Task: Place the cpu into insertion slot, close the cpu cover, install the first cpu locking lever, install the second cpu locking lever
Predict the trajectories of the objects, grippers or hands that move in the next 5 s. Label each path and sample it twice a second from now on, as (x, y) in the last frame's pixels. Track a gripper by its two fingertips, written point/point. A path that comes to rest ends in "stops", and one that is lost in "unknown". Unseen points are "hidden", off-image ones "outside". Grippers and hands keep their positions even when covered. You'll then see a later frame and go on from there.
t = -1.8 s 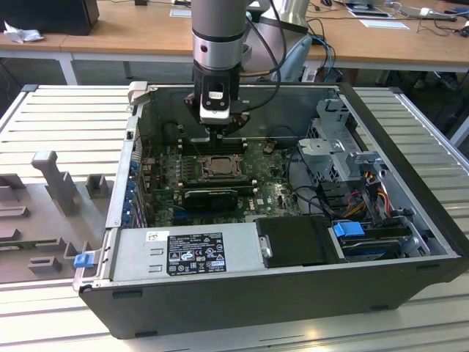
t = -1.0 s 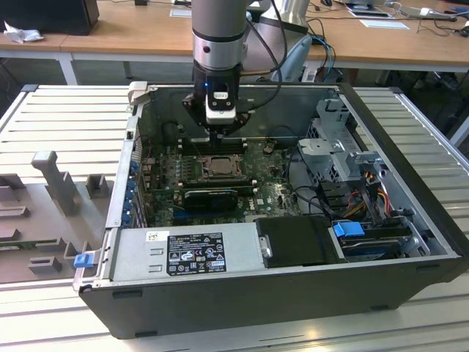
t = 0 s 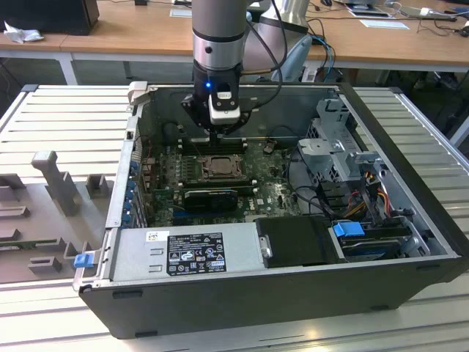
gripper: (215, 145)/(215, 145) (215, 145)/(214, 145) (214, 145)/(214, 145) (214, 145)/(214, 145) (214, 145)/(213, 145) (214, 146)/(213, 146) (213, 146)/(213, 146) (208, 147)/(208, 147) (198, 147)/(198, 147) (190, 147)/(189, 147) (184, 145)/(184, 145)

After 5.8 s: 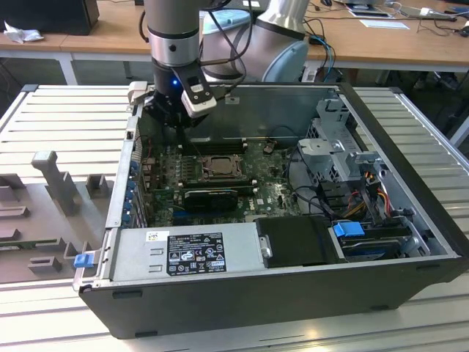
metal CPU locking lever: (196, 149) (197, 148) (198, 148) (199, 147) (200, 147) (201, 147) (203, 148) (212, 149) (217, 150) stops
gripper: (181, 140)/(181, 140) (185, 138)/(184, 138) (190, 138)/(190, 138) (192, 139)/(191, 139) (193, 139)/(193, 139) (195, 139)/(195, 139) (197, 139)/(197, 139) (199, 139)/(199, 139) (202, 139)/(201, 139) (204, 140)/(203, 140) (206, 140)/(205, 140)

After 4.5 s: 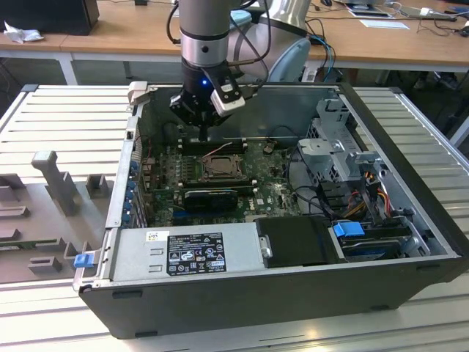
gripper: (204, 140)/(203, 140) (206, 140)/(205, 140) (207, 140)/(206, 140) (207, 140)/(207, 140) (208, 140)/(208, 140) (209, 140)/(209, 140) (210, 139)/(210, 139) (211, 140)/(211, 140) (213, 143)/(213, 143) stops

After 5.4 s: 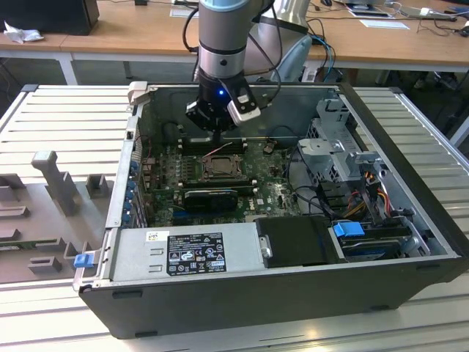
gripper: (217, 143)/(216, 143) (218, 145)/(218, 145) (220, 145)/(220, 145) (224, 145)/(224, 145) (226, 148)/(226, 148) (227, 150)/(227, 150) (227, 152)/(227, 152) (228, 153)/(227, 153) (228, 155)/(227, 155) (228, 154)/(228, 154) (229, 148)/(228, 148)

